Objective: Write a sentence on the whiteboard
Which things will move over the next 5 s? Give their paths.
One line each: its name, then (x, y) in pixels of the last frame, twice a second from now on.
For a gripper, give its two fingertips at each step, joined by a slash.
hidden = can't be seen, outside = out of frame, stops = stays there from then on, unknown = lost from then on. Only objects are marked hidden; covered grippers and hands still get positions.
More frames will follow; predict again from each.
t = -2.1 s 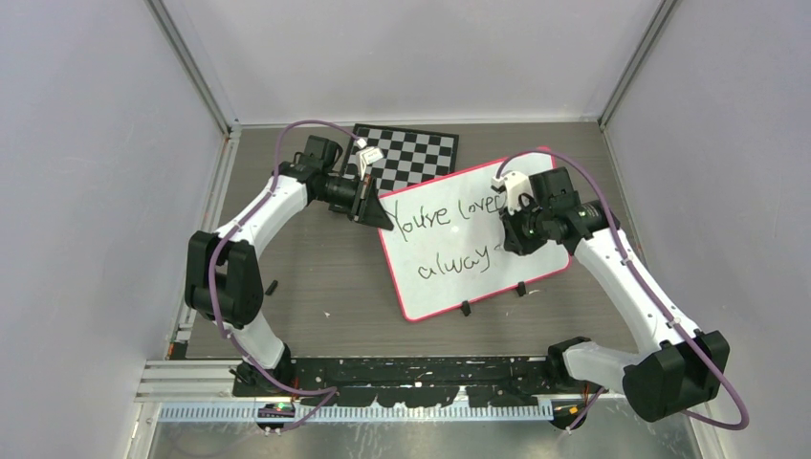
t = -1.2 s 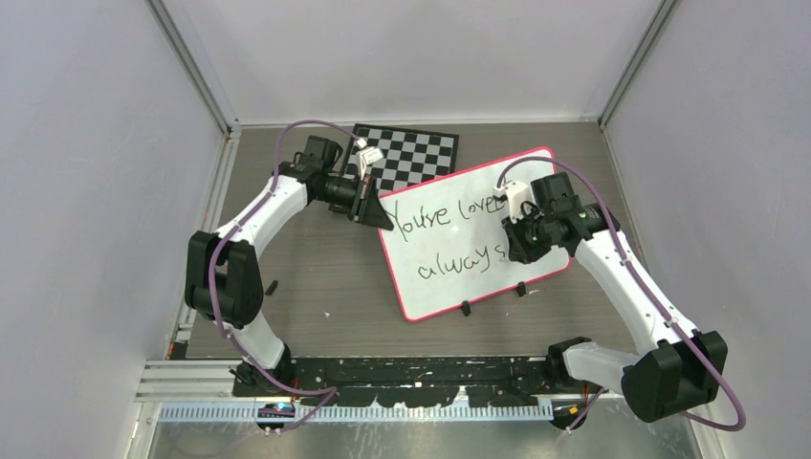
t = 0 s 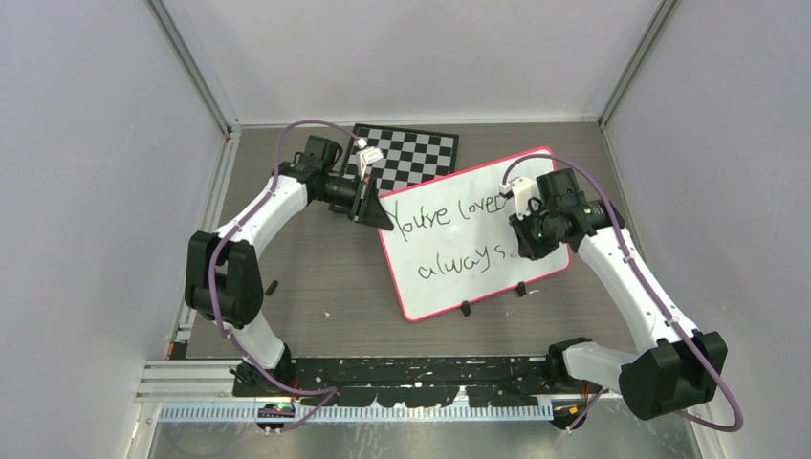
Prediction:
white marker pen: hidden hidden (513, 250) (497, 250) (497, 251) (499, 257) (495, 261) (472, 243) (447, 235) (431, 239) (425, 242)
black marker cap: (271, 288) (271, 288) (271, 288) (271, 288) (271, 288) hidden hidden (326, 238) (367, 252) (385, 253) (390, 253)
robot's left gripper: (393, 226)/(394, 226) (391, 225)/(395, 228) (369, 210)/(382, 216) (277, 209)/(293, 216) (259, 287)/(272, 294) (265, 285)/(276, 292) (273, 288)/(274, 289) (319, 239)/(320, 241) (374, 255)/(374, 257) (382, 252)/(382, 254) (386, 254)/(386, 256)
robot's right gripper: (523, 253)/(526, 251) (515, 251)/(517, 249) (505, 253)/(508, 251) (494, 250)/(496, 248) (492, 251)/(494, 250) (491, 258)/(493, 257) (489, 262)/(491, 260) (471, 242)/(473, 241) (444, 236)/(445, 234) (430, 239)/(432, 237) (427, 239)/(428, 238)

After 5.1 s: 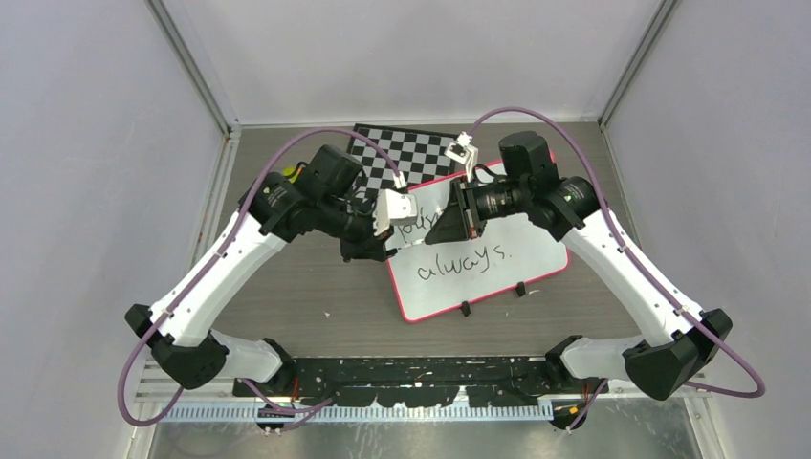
robot's left gripper: (386, 254)/(386, 256) (389, 252)/(389, 254) (387, 254)/(387, 256) (387, 257)/(387, 259) (389, 256)/(389, 258) (390, 258)/(391, 260) (399, 245)/(400, 248) (400, 250)/(400, 253) (406, 224)/(411, 251) (401, 212)/(413, 246) (417, 245)/(418, 248)

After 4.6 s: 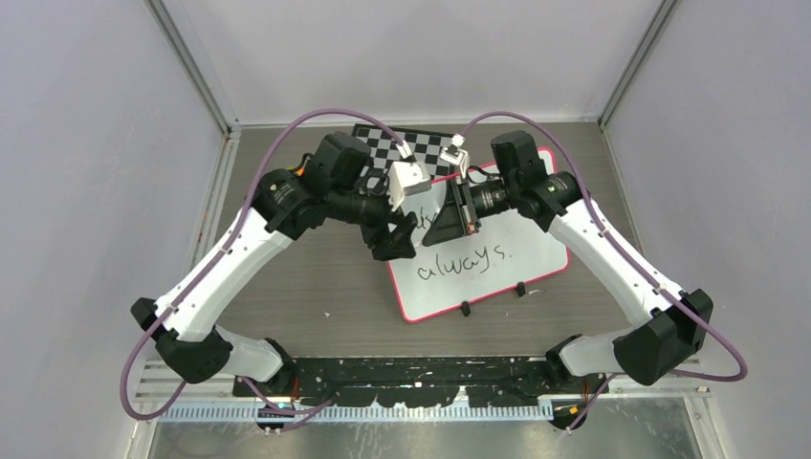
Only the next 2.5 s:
white marker pen: hidden hidden (315, 195) (301, 250) (307, 256) (308, 257)
black marker cap: hidden hidden (302, 220) (289, 267) (294, 271) (295, 273)
robot's left gripper: (407, 224)/(416, 253) (413, 240)/(413, 242) (301, 200)/(303, 200) (298, 259)/(299, 259) (289, 257)/(309, 264) (270, 189)/(300, 198)
robot's right gripper: (425, 241)/(426, 241) (426, 234)/(428, 233) (522, 171)/(531, 178) (586, 201)/(598, 211) (592, 226)/(608, 234) (598, 217)/(621, 222)

